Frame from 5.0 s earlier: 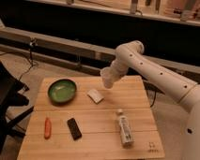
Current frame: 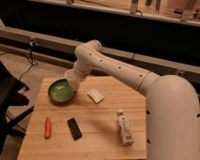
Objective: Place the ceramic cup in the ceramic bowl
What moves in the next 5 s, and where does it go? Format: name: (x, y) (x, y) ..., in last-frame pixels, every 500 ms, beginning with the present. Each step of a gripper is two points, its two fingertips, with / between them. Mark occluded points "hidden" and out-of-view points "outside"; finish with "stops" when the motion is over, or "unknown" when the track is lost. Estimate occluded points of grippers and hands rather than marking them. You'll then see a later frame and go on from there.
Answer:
white ceramic cup: (72, 80) (71, 80) (70, 81) (69, 81) (68, 82) (67, 82) (67, 83) (66, 83) (65, 84) (64, 84) (63, 85)
robot's right gripper: (78, 83)/(78, 82) (76, 84)/(76, 83) (75, 84)/(74, 83) (73, 85)/(72, 84) (71, 86)/(71, 85) (71, 87)/(70, 86) (70, 87)/(70, 87) (70, 88)/(69, 87) stops

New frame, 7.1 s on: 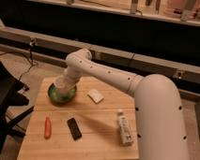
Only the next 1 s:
robot's right gripper: (69, 91)/(66, 87) (69, 92)/(66, 87) (71, 94)/(63, 84)

